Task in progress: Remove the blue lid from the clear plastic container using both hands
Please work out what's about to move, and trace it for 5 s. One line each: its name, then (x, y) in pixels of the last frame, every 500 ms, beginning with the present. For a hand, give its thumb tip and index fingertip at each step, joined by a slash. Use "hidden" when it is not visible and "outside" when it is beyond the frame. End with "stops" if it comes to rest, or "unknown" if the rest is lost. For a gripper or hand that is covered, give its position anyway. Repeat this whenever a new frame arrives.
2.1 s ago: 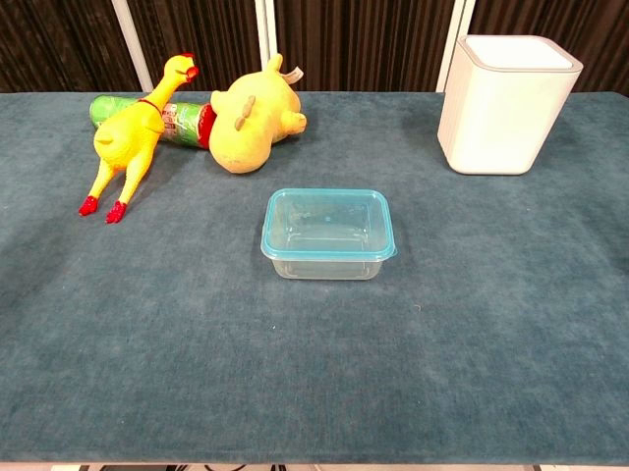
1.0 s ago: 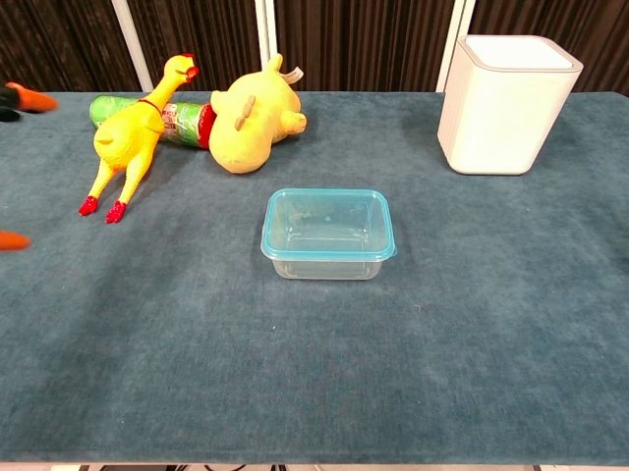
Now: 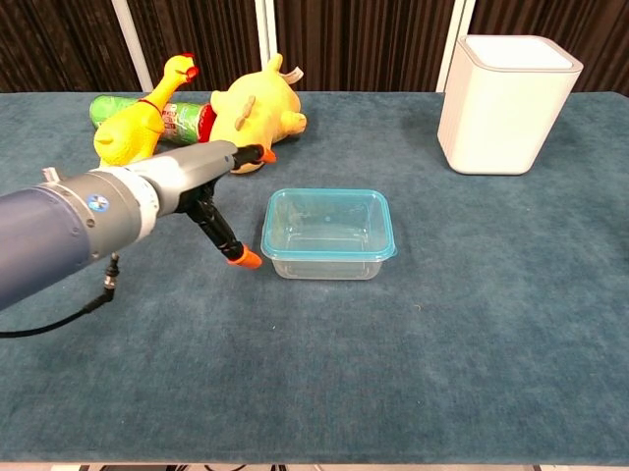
clear plastic container: (327, 238) (334, 235) (352, 233) (352, 225) (370, 231) (371, 264) (375, 267) stops
translucent blue lid: (328, 224) (334, 222) (354, 219) (354, 214) (371, 218) (372, 256) (377, 259) stops
left robot hand: (259, 263)/(274, 159) (305, 270)/(317, 172) (353, 270)/(362, 182) (340, 264)/(375, 172) (352, 274)/(397, 174) (349, 306)/(404, 211) (354, 309)/(408, 215) (356, 310)/(409, 216) (357, 308)/(407, 213) (360, 310)/(409, 214) (361, 311)/(411, 216)
right robot hand: outside outside outside outside outside (564, 316)/(522, 183) (495, 340)/(465, 208) (451, 337)/(435, 207) (440, 324)/(430, 196) (432, 316)/(427, 190) (429, 313)/(429, 186)

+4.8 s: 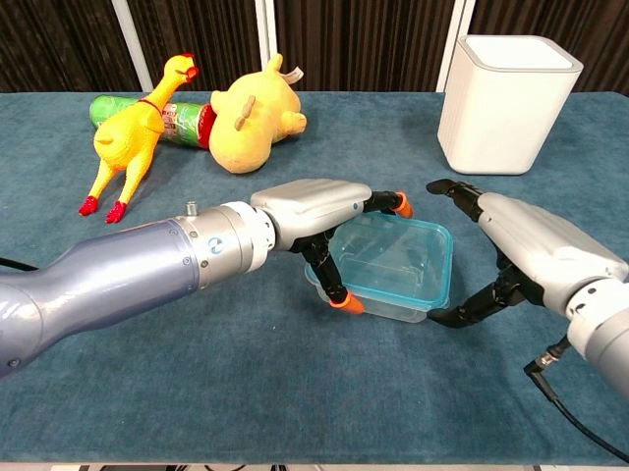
translucent blue lid: (381, 259) (381, 258) (380, 255) (380, 252) (378, 247) (376, 242) (381, 247) (381, 249) (382, 250) (384, 248) (386, 245)
right robot hand: (429, 314)/(428, 187) (429, 310)/(431, 183) (428, 303)/(432, 174) (428, 295)/(435, 161) (424, 280)/(436, 144) (415, 257)/(438, 123) (426, 282)/(439, 155) (429, 279)/(428, 183) (430, 277)/(429, 216) (430, 272)/(431, 233) (431, 261)/(433, 235)

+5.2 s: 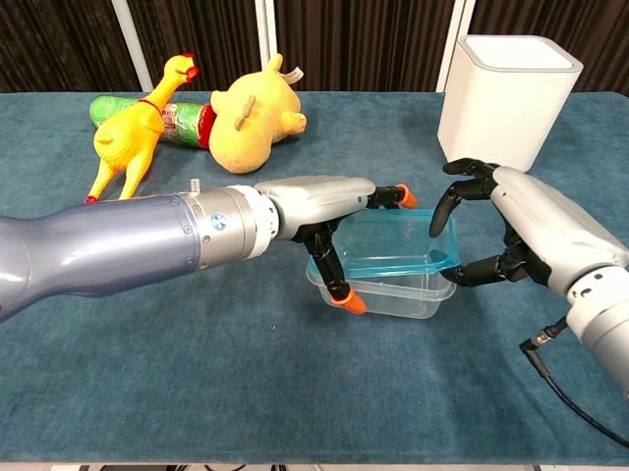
translucent blue lid: (386, 243) (385, 243) (385, 239) (387, 232) (394, 215) (404, 202) (421, 184) (470, 142) (570, 149) (608, 201) (602, 262)
left robot hand: (364, 311)/(415, 206) (359, 313)/(413, 207) (356, 308)/(412, 203) (355, 299)/(413, 193) (360, 278)/(415, 167) (361, 252)/(413, 136) (364, 228)/(413, 108) (363, 197)/(409, 72) (310, 139)/(352, 9) (223, 118)/(262, 0) (158, 132)/(211, 0)
right robot hand: (431, 256)/(433, 235) (433, 255)/(435, 237) (434, 256)/(437, 243) (434, 255)/(439, 244) (440, 234)/(447, 224) (454, 217)/(461, 205) (457, 195)/(464, 185) (505, 150)/(512, 140) (599, 146)/(604, 137) outside outside

